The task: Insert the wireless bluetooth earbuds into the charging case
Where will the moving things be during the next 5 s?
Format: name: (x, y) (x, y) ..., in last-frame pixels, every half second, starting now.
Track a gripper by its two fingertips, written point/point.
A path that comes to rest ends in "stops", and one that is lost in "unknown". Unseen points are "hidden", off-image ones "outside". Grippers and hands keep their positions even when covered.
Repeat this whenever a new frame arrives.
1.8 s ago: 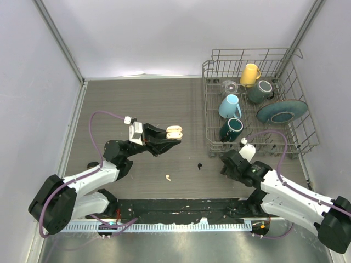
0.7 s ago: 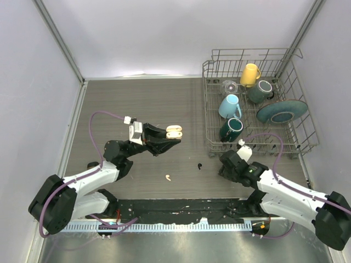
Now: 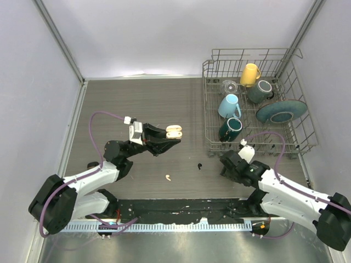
robot's right gripper: (224, 171)/(232, 175) (225, 166)/(232, 169) (226, 166)/(232, 169) (226, 167)/(231, 169) (226, 167)/(231, 170) (225, 168)/(231, 170) (225, 169)/(231, 171) (225, 169)/(230, 171) (225, 169)/(230, 171) (226, 170)/(230, 172) (224, 166)/(228, 167)

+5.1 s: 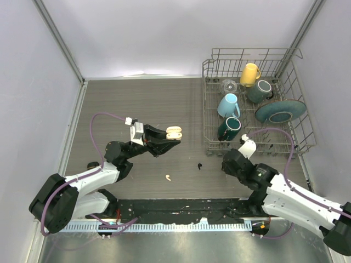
cream earbud: hidden hidden (198, 119) (188, 119) (180, 123) (179, 123) (179, 124) (179, 126) stops
robot's left gripper: (179, 135)/(180, 140) (178, 134)/(180, 139) (180, 133)/(181, 137) (180, 131)/(181, 135) stops
robot's right gripper: (224, 163)/(227, 165) (212, 142)/(216, 142) (202, 121)/(206, 120) (186, 120)/(190, 118) (180, 122)/(184, 119) (179, 122)/(183, 119) (179, 125)/(183, 122) (179, 126)/(182, 123) (181, 124)/(185, 121) (180, 126)/(184, 123) (181, 128)/(185, 125)

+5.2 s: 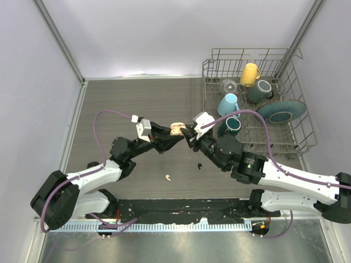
cream charging case: (178, 129) (177, 129) (176, 127) (175, 127) (174, 127) (173, 128) (173, 127) (173, 127) (172, 127) (171, 127) (162, 128)
cream earbud: (180, 128) (180, 130) (179, 129) (178, 128) hidden hidden hidden hidden hidden hidden (166, 128)
robot's left gripper: (181, 130)/(183, 135) (181, 130)/(183, 135) (180, 128)/(182, 132) (179, 128)/(181, 133) (178, 129)/(180, 133) (178, 128)/(180, 133) (177, 128)/(179, 133) (177, 128)/(179, 133) (178, 129)/(180, 133) (176, 129)/(179, 133) (167, 128)/(170, 132)
robot's right gripper: (181, 128)/(185, 125) (180, 130)/(184, 127) (171, 136)/(186, 125) (174, 118)/(192, 112) (178, 122)/(190, 122) (173, 130)/(181, 131) (171, 129)/(176, 131) (171, 129)/(176, 131) (172, 130)/(177, 131) (170, 132)/(180, 132) (180, 122)/(190, 121)

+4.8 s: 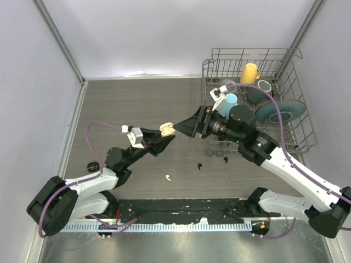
cream charging case: (167, 129) (152, 124) (139, 121) (132, 123) stops
cream earbud: (171, 130) (156, 124) (143, 121) (136, 122) stops
robot's left gripper: (172, 130)/(174, 135) (156, 124)/(159, 128) (141, 119)/(144, 122) (135, 122)/(139, 125) stops
robot's right gripper: (175, 126)/(184, 125) (183, 135)/(190, 135) (176, 163)/(185, 161) (167, 179)/(176, 175) (162, 177)/(170, 173) (163, 178)/(170, 175) (166, 177)/(170, 174) (171, 171)/(175, 170) stops

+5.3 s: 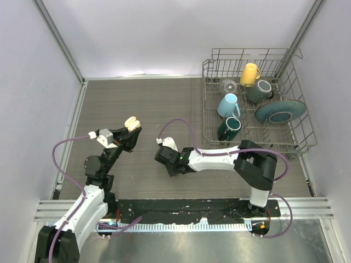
cream charging case: (132, 124) (133, 124) (137, 125) (144, 126) (151, 128) (155, 129) (158, 130) (161, 130) stops
cream earbud: (137, 124) (137, 124) (141, 125) (148, 127) (155, 129) hidden hidden hidden hidden hidden hidden
cream earbud: hidden hidden hidden hidden (174, 129) (170, 129) (165, 130) (159, 130) stops
robot's left gripper: (136, 124)/(140, 127) (136, 124)/(140, 127) (136, 124)/(140, 127) (141, 125)/(145, 128) (155, 128)/(158, 132) (162, 130)/(165, 134) (165, 131)/(167, 135) stops
robot's right gripper: (172, 171)/(177, 168) (173, 170)/(176, 168) (175, 168)/(178, 166) (180, 138)/(183, 137) (174, 129)/(177, 128) (166, 128)/(169, 126) (160, 129)/(163, 127) stops

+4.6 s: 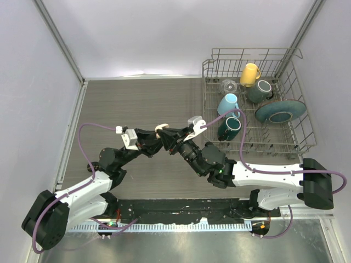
cream charging case: (162, 130) (162, 130) (162, 130) (161, 129) (161, 129) (161, 128) (161, 129) (163, 132) (169, 136) (171, 137) (172, 139)
cream earbud: hidden hidden hidden hidden hidden hidden hidden (166, 134) (172, 138) (174, 139) hidden
cream earbud: (159, 130) (159, 130) (158, 130) (159, 129) (159, 129) (159, 131) hidden (161, 135) (166, 139) (168, 140) hidden
robot's left gripper: (167, 132)/(170, 136) (167, 132)/(170, 136) (167, 132)/(170, 136) (166, 129)/(168, 133) (165, 129)/(168, 133) (166, 129)/(168, 134) (166, 130)/(169, 134) (168, 133)/(170, 138) (173, 137)/(175, 143) stops
robot's right gripper: (158, 130)/(162, 128) (158, 129)/(162, 127) (157, 129)/(161, 127) (157, 130)/(161, 128) (157, 130)/(161, 128) (153, 133)/(163, 128) (156, 129)/(167, 122) (165, 113)/(178, 111) (172, 121)/(184, 120) (172, 126)/(183, 125) (175, 131)/(186, 129)

